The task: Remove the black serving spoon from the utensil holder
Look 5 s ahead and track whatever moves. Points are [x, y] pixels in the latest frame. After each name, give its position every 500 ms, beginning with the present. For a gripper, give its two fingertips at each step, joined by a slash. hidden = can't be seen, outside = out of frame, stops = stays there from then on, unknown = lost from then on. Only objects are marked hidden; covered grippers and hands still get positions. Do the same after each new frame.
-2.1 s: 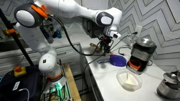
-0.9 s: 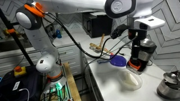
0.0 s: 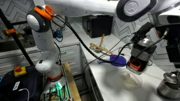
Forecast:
black serving spoon: [174, 84] [174, 84] [174, 84] [174, 84] [174, 84] [174, 84] [175, 83] hidden hidden [167, 58] hidden
silver metal serving spoon: [173, 78] [173, 78] [173, 78] [173, 78] [173, 78] [173, 77] [166, 76] [145, 84] [132, 97] stops
clear plastic container: [129, 80] [129, 80] [129, 80] [129, 80] [129, 80] [129, 80] [129, 80] [121, 75] [111, 68] stops
white plastic utensil: [129, 80] [129, 80] [129, 80] [129, 80] [129, 80] [129, 80] [129, 80] [120, 74] [109, 67] stops

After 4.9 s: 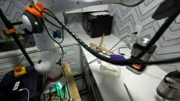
black serving spoon: hidden hidden hidden hidden [159, 27] [130, 20] [129, 21] [121, 23] [101, 29] [93, 30] [93, 32]
gripper: outside outside outside outside outside [145, 5]/[144, 5] [147, 6]/[146, 7] [135, 14]/[134, 14] [113, 24]/[113, 24] [105, 24]/[104, 24] [105, 25]/[105, 25]

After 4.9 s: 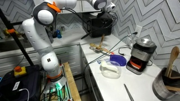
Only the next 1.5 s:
black serving spoon: [93, 31] [93, 34] [95, 35] [96, 38]
gripper: [105, 24]/[104, 24] [104, 28]/[104, 28] [105, 30]/[104, 30] [106, 34]/[106, 34]

